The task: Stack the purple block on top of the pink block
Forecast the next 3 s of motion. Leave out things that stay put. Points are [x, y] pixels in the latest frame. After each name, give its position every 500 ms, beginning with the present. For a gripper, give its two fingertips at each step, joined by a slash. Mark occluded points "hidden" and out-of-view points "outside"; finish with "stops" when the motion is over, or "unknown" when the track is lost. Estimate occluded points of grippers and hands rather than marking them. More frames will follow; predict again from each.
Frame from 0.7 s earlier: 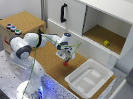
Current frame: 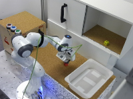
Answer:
gripper: [68, 60]/[66, 58] [68, 60]/[66, 58] [71, 58]/[66, 54] [70, 55]/[65, 51] [70, 55]/[65, 51] [70, 55]/[65, 51] [73, 59]/[67, 55]

